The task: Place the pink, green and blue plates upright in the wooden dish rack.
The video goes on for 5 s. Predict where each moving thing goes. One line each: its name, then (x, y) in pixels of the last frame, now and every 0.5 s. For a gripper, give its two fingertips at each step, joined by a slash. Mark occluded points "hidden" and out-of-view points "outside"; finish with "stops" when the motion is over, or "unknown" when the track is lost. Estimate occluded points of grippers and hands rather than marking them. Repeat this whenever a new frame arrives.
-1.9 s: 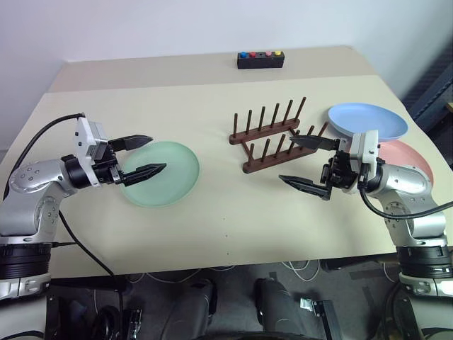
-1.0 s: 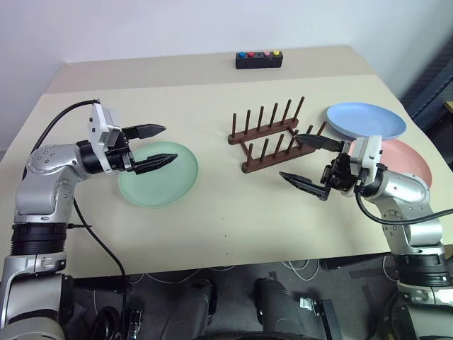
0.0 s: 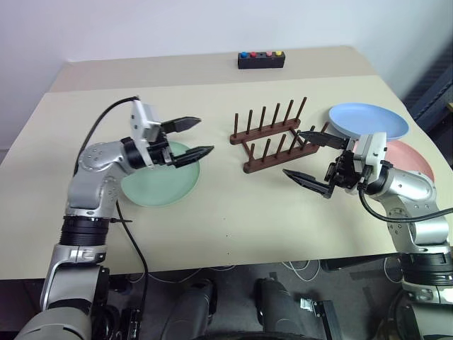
wooden dish rack: (277, 139) (277, 139) (277, 139) (277, 138) (275, 136) (273, 135) (273, 139) (282, 154) (290, 165) (292, 165) (288, 161)
left gripper: (201, 120)/(214, 147) (227, 147)/(239, 173) (244, 154)/(257, 180) (252, 158)/(264, 180) (253, 160)/(261, 175) (254, 163)/(259, 170) (250, 167)/(252, 172) (249, 177)/(252, 183) (248, 184)/(252, 192) (251, 171)/(256, 198) (229, 159)/(230, 161)
right gripper: (298, 134)/(282, 170) (310, 143)/(294, 178) (329, 167)/(312, 198) (337, 177)/(319, 205) (339, 176)/(320, 203) (342, 176)/(321, 202) (349, 180)/(327, 206) (358, 192)/(338, 219) (368, 200)/(348, 229) (368, 191)/(346, 220) (332, 191)/(331, 194)

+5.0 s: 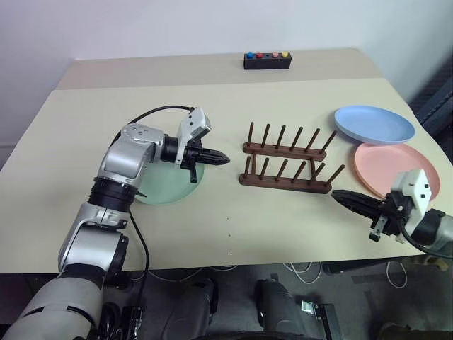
wooden dish rack: (288, 161) (287, 161) (287, 160) (284, 149) (279, 140) (277, 136) stops
left gripper: (229, 159)/(230, 161) (244, 175)/(246, 178) (257, 189)/(258, 192) (256, 176)/(257, 178) (254, 164)/(255, 166) (252, 162)/(254, 164) (251, 161)/(252, 163) (249, 160)/(251, 163) (250, 157)/(252, 160) (227, 136)/(233, 155) (213, 124)/(218, 149)
right gripper: (332, 191)/(331, 194) (325, 193)/(325, 195) (319, 190)/(319, 192) (317, 175)/(316, 178) (314, 164)/(313, 167) (310, 158)/(309, 160) (307, 157)/(307, 159) (306, 156)/(305, 158) (302, 162)/(301, 165) (322, 140)/(306, 160) (361, 140)/(333, 159)

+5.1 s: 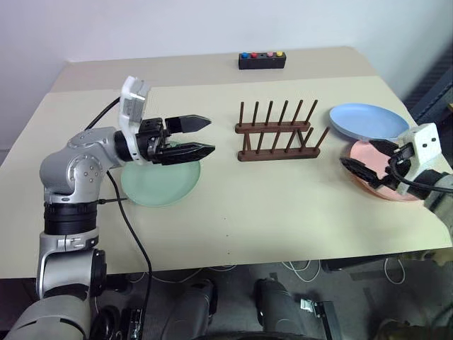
pink plate: (392, 169) (392, 169) (385, 177) (375, 186) (372, 107) (353, 66) (344, 73) (340, 74) (339, 71) (336, 74) (331, 86)
blue plate: (369, 122) (369, 122) (365, 124) (361, 127) stops
left gripper: (212, 122)/(215, 148) (211, 127)/(213, 159) (214, 130)/(217, 162) (217, 132)/(220, 164) (219, 130)/(222, 162) stops
right gripper: (369, 141)/(340, 159) (372, 176)/(345, 188) (368, 187)/(352, 196) (365, 198)/(357, 203) (379, 104)/(376, 106) (372, 50)/(369, 52) (363, 57)/(360, 58) (362, 55)/(358, 57) (360, 52)/(357, 54) (357, 55)/(353, 57) (350, 67)/(346, 69)

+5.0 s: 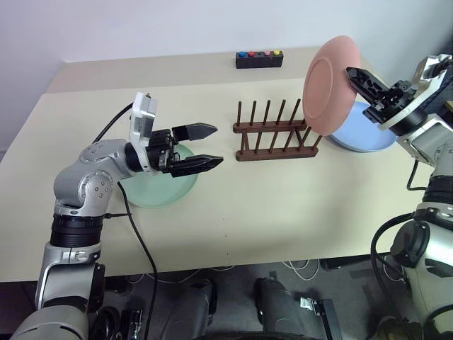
pink plate: (331, 86) (325, 99) (321, 107) stops
left gripper: (217, 130)/(224, 159) (217, 130)/(223, 160) (217, 130)/(223, 160) (215, 124)/(224, 155) (196, 113)/(211, 144) (152, 117)/(172, 141) (115, 134)/(136, 145) (106, 146)/(120, 144) (102, 160)/(128, 156) (104, 172)/(128, 170) (116, 174)/(130, 172)
right gripper: (350, 67)/(346, 69) (344, 73)/(341, 74) (346, 77)/(339, 75) (366, 74)/(352, 73) (398, 62)/(377, 70) (341, 104)/(330, 133) (307, 129)/(302, 168) (295, 134)/(290, 172) stops

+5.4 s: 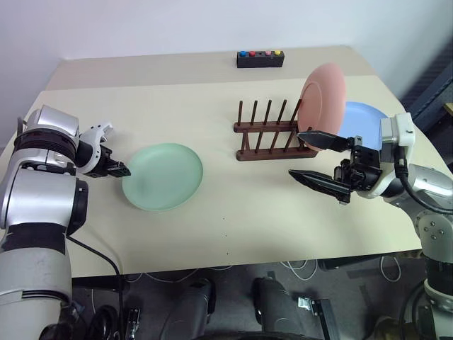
green plate: (163, 177) (171, 149) (172, 74) (196, 59) (227, 61) (257, 62) (266, 63) (270, 63) (285, 50) hidden (320, 6)
left gripper: (126, 176)/(131, 174) (135, 154)/(139, 153) (140, 102)/(142, 99) (162, 94)/(165, 91) (190, 99)/(193, 97) (218, 104)/(221, 103) (218, 96)/(221, 95) (219, 93)/(222, 92) (203, 89)/(209, 89) (194, 113)/(206, 117) (190, 118)/(203, 130)
right gripper: (297, 135)/(288, 171) (297, 134)/(289, 171) (306, 112)/(290, 149) (292, 104)/(279, 140) (272, 101)/(265, 135) (251, 98)/(251, 130) (249, 115)/(249, 124) (248, 118)/(249, 122) (256, 105)/(258, 109) (299, 20)/(296, 21) (325, 0)/(322, 0)

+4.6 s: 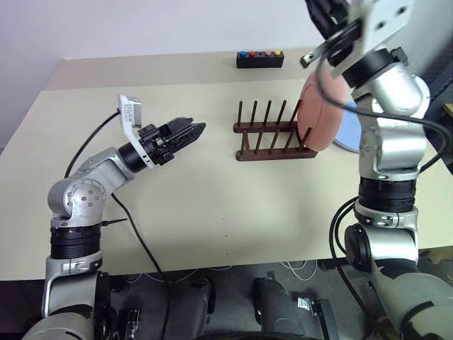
green plate: hidden (320, 6) (301, 56) (302, 72) (302, 71) (303, 69) (301, 69) (298, 72) (294, 87) (291, 96) (289, 104)
left gripper: (193, 119)/(206, 125) (190, 118)/(202, 132) (185, 120)/(197, 139) stops
right gripper: (309, 0)/(305, 0) (329, 0)/(326, 0) (316, 28)/(313, 30) (316, 45)/(312, 46) (317, 43)/(313, 44) (318, 40)/(315, 42) (317, 39)/(314, 41) (314, 42)/(310, 44) (306, 62)/(303, 63) (300, 72)/(297, 74) (300, 72)/(293, 70)

